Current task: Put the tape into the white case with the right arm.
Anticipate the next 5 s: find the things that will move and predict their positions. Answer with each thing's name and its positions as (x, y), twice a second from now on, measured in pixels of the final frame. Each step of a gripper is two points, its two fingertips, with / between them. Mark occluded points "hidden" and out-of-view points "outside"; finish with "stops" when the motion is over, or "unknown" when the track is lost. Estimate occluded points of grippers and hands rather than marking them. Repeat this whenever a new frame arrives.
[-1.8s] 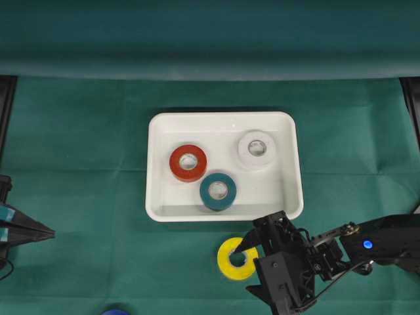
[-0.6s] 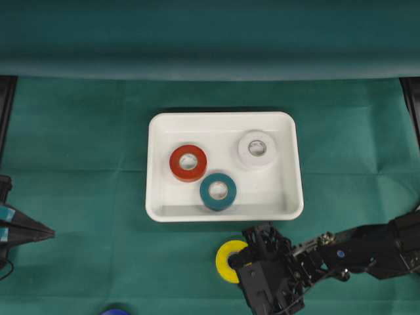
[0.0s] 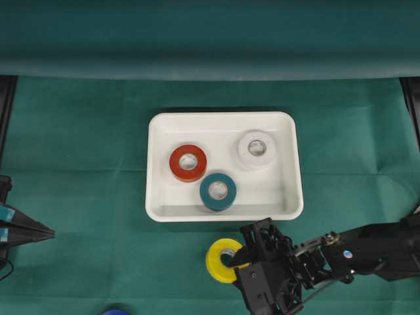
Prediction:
yellow tape roll: (227, 261) (227, 243) (224, 195) (222, 152) (221, 146) (219, 152) stops
right gripper: (228, 264)/(233, 282) (227, 247)/(231, 264) (224, 199)/(226, 217) (222, 156)/(222, 174) (222, 144)/(221, 168) (237, 145)/(235, 177) (270, 155)/(268, 188) (303, 165)/(301, 199) (314, 195)/(317, 229) (319, 230)/(330, 265) (298, 265)/(313, 293)

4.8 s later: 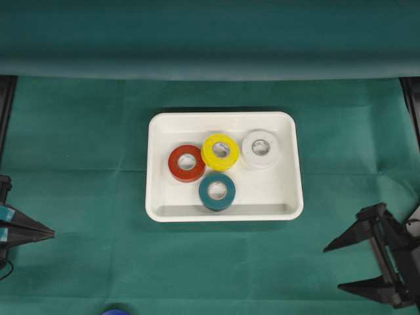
right gripper: (323, 251)/(337, 286) (261, 286)/(277, 302) (211, 314)/(230, 314) outside outside outside outside outside outside (169, 258)/(171, 274) (167, 199)/(169, 214)

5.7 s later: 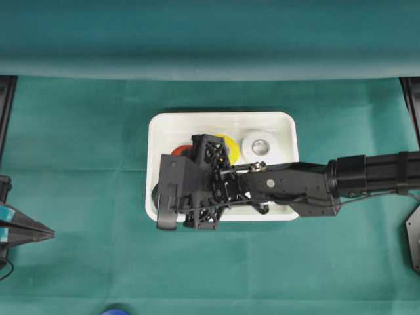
black tape roll: (171, 196) (175, 180) stops
right gripper: (168, 186)/(169, 201) (171, 177)/(171, 198) (200, 164)/(199, 203) (261, 176)/(259, 212) (304, 188)/(304, 225) (329, 197)/(331, 233) (325, 234)/(335, 273) (304, 248)/(315, 286) (220, 267)/(230, 302) (143, 289)/(153, 314) (117, 308)/(127, 314)

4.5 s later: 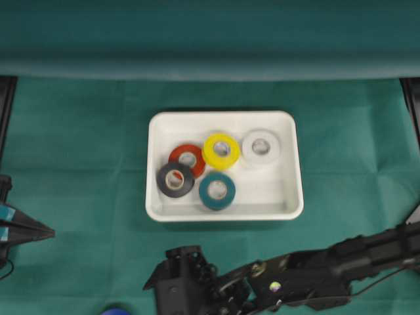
blue tape roll: (115, 314) (115, 314) hidden hidden hidden hidden (107, 310) (117, 268) (151, 236) (200, 224) (238, 214)
right gripper: (143, 289)/(154, 314) (117, 308)/(127, 314) (110, 302)/(119, 314) (109, 305)/(118, 314) (110, 311)/(116, 314) (109, 310)/(114, 314) (108, 307)/(112, 314) (118, 266)/(121, 281) (151, 235)/(154, 252) (201, 223)/(203, 240) (240, 209)/(244, 227)

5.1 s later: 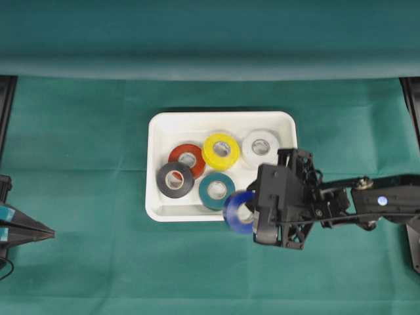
blue tape roll: (244, 212) (252, 199) (256, 191) stops
right gripper: (246, 207)/(251, 225) (254, 194)/(258, 212) (270, 185)/(273, 206) (300, 180)/(300, 208) (329, 176)/(327, 210) (346, 179)/(344, 217) (345, 192)/(346, 230) (343, 219)/(350, 258) (342, 235)/(352, 273) (343, 235)/(353, 274) (347, 232)/(358, 272)

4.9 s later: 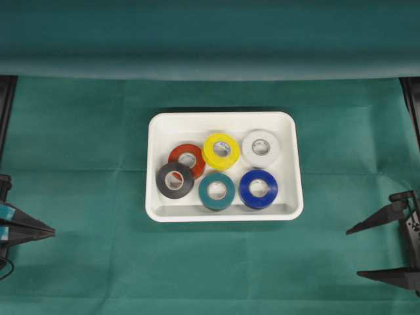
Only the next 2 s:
right gripper: (346, 233)/(356, 273) (353, 227)/(363, 269) (360, 220)/(369, 263) (361, 222)/(369, 263) (358, 225)/(366, 265)

